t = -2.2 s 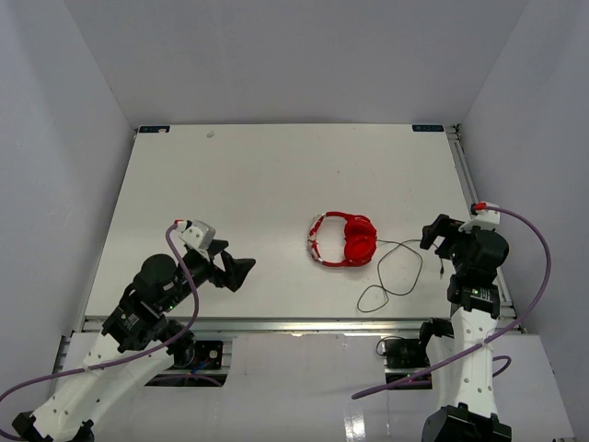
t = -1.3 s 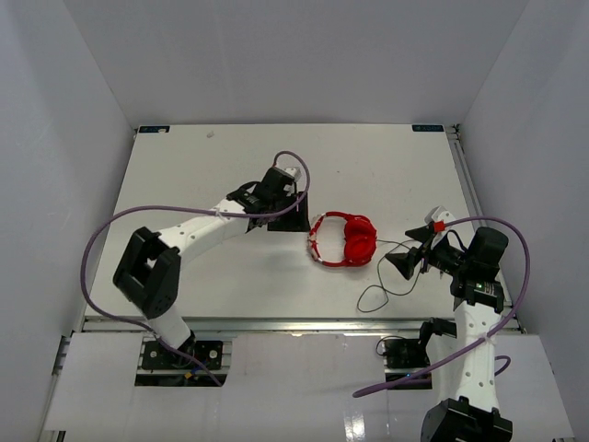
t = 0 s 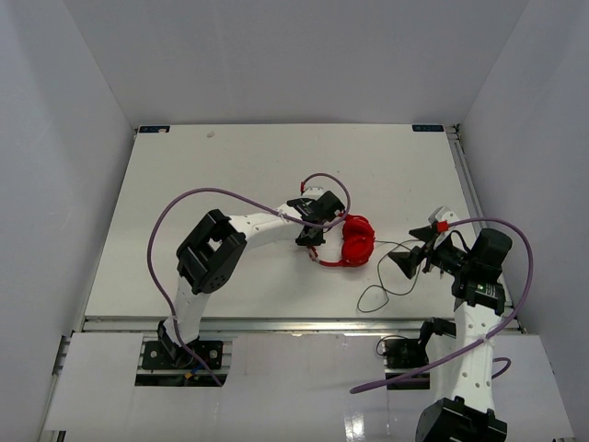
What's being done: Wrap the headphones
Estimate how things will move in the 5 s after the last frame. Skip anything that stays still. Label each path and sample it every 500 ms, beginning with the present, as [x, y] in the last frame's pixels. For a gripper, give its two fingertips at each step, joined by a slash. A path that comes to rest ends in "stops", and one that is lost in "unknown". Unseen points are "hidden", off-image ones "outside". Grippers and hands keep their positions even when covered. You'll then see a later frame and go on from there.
red headphones with black cable: [347, 240] [337, 235] [323, 230] [320, 228] [321, 216] [319, 179] [316, 143] [321, 132] [346, 145] [377, 187] [383, 224]
robot's left gripper: [307, 243]/[311, 243] [301, 244]/[301, 244] [277, 229]/[277, 229] [279, 234]/[279, 234] [278, 220]/[279, 220] [278, 192]/[278, 192] [279, 156]/[279, 155] [267, 137]/[267, 137] [301, 166]/[301, 166] [344, 200]/[344, 200] [342, 227]/[343, 227]
robot's right gripper: [389, 252]/[409, 232] [383, 265]/[399, 239] [393, 250]/[404, 220] [369, 259]/[374, 229] [355, 249]/[357, 228] [352, 254]/[352, 237] [343, 265]/[341, 254] [352, 246]/[352, 245] [395, 224]/[395, 224] [409, 208]/[409, 208] [409, 209]/[409, 208]

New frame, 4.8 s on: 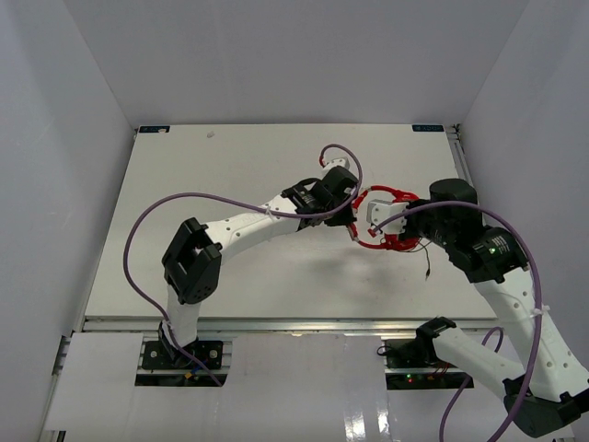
red headphones with black cable: [387, 219] [375, 232] [380, 245] [378, 247] [379, 245] [379, 235] [384, 204] [380, 192] [372, 173] [368, 163] [370, 144]
robot's left gripper: [351, 218]/[351, 218] [337, 221]/[338, 221] [342, 227]/[343, 227] [339, 231]/[339, 232] [341, 230]/[341, 230] [338, 220]/[338, 220] [341, 193]/[341, 193] [333, 190]/[333, 190] [327, 179]/[328, 179] [322, 172]/[322, 172] [323, 152]/[323, 152]
robot's right gripper: [411, 205]/[411, 204] [406, 208]/[406, 207] [398, 207]/[398, 206] [392, 210]/[393, 209] [384, 217]/[386, 210] [370, 236]/[373, 225] [365, 248]/[367, 233] [365, 253]/[364, 238] [365, 256]/[364, 241] [364, 259]/[363, 244] [361, 269]/[360, 256]

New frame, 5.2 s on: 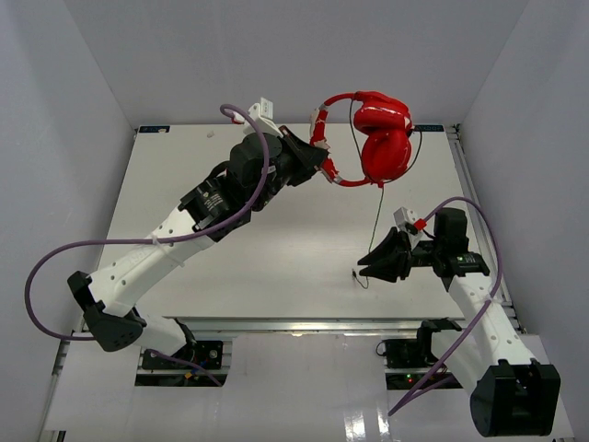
red headphones with black cable: [371, 138] [367, 130] [353, 129] [371, 174] [379, 225] [381, 257] [375, 257] [377, 246] [389, 227] [385, 208] [376, 196]
robot's left gripper: [325, 152]/[325, 152] [324, 140]/[324, 140] [304, 141]/[305, 140] [328, 184]/[328, 183] [351, 224]/[351, 224] [341, 242]/[342, 242] [329, 243]/[330, 243] [333, 226]/[334, 226] [349, 210]/[349, 210] [334, 192]/[334, 192] [322, 183]/[323, 183]
robot's right gripper: [358, 271]/[357, 262] [356, 269]/[356, 268] [381, 243]/[381, 243] [414, 224]/[414, 224] [419, 213]/[419, 213] [409, 216]/[409, 216] [391, 225]/[392, 225] [373, 228]/[373, 227] [370, 231]/[371, 224] [370, 243]/[371, 231] [371, 239]/[371, 236]

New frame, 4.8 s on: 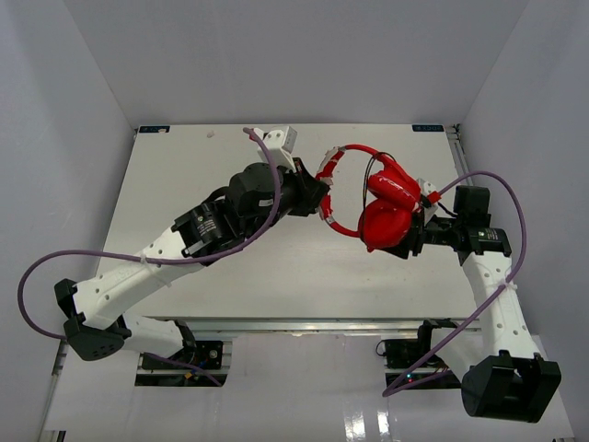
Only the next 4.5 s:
red headphones with black cable: [378, 198] [373, 191] [375, 175] [382, 194] [379, 214] [389, 226] [393, 231] stops
robot's left gripper: [326, 186]/[327, 186] [320, 181]/[320, 181] [315, 176]/[315, 176] [335, 195]/[335, 195] [337, 214]/[337, 214] [352, 229]/[353, 229] [357, 231]/[359, 231] [348, 234]/[369, 233] [332, 219]/[361, 223] [294, 248]/[313, 263]
robot's right gripper: [370, 243]/[371, 231] [371, 239]/[371, 237] [378, 243]/[379, 241] [387, 247]/[388, 245] [383, 249]/[385, 247] [391, 255]/[392, 254] [395, 256]/[398, 253] [392, 257]/[403, 247] [402, 246]/[427, 226] [413, 242]/[446, 229]

